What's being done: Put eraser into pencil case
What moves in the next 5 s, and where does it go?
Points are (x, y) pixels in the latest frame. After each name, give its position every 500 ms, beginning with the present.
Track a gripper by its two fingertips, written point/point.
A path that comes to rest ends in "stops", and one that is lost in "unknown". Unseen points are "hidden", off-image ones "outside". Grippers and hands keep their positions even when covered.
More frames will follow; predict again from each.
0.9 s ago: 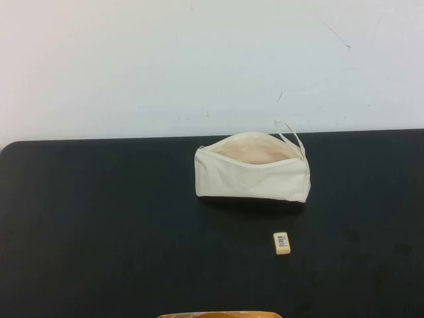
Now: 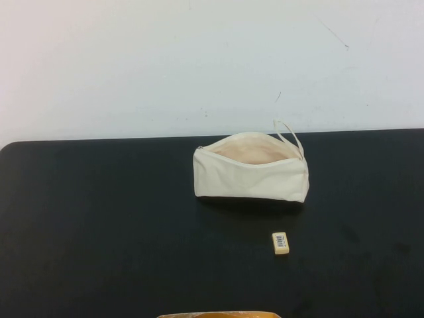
small yellow eraser: (281, 243) (281, 243) (281, 243) (281, 243) (281, 243) (281, 243) (281, 243) (281, 243) (276, 230) (255, 161) (243, 120)
robot's right gripper: outside outside outside outside outside outside (291, 237)/(309, 225) (272, 241)/(290, 230) (275, 245)/(289, 237) (264, 202)/(273, 195) (242, 140)/(252, 132)

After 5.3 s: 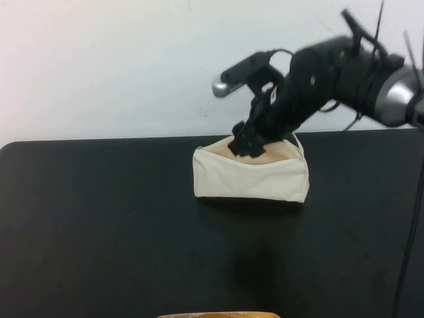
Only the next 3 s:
robot's right gripper: (240, 150)/(261, 135) (283, 39)/(283, 39) (300, 19)/(300, 19) outside outside outside outside

